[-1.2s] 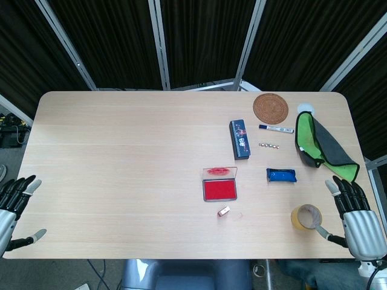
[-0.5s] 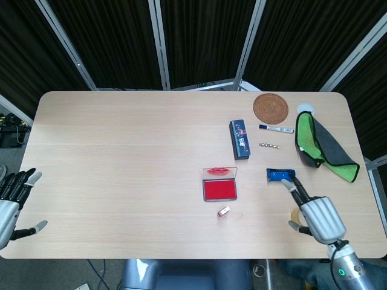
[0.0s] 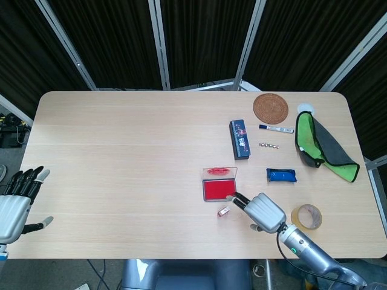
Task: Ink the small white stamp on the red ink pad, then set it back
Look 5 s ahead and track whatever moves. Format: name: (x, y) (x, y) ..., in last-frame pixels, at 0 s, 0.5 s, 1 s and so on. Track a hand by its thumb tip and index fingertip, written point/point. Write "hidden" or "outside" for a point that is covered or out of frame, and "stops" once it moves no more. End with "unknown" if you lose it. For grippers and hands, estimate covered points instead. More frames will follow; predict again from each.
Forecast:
small white stamp: (224, 211) (224, 211) (224, 211) (224, 211) (223, 210) (223, 202) (223, 191) (224, 186) (224, 187) (224, 187) (227, 189)
right robot hand: (251, 226)/(227, 197) (237, 221)/(219, 201) (230, 219)/(218, 205) (228, 216)/(219, 206) (227, 213)/(220, 206) (227, 205)/(220, 196) (226, 194)/(221, 185) (226, 189)/(220, 181) (226, 190)/(220, 182) (226, 190)/(221, 182) (230, 192)/(224, 184)

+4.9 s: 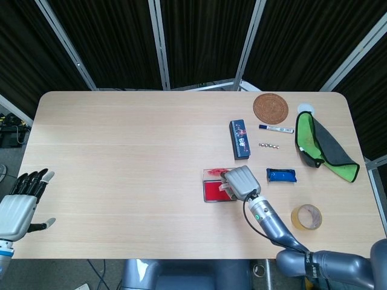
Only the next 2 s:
small white stamp: (225, 185) (236, 203) (238, 211) stops
right robot hand: (227, 188)/(222, 181) (238, 205)/(232, 198) (241, 213)/(235, 206) (240, 215)/(233, 207) (246, 217)/(231, 197)

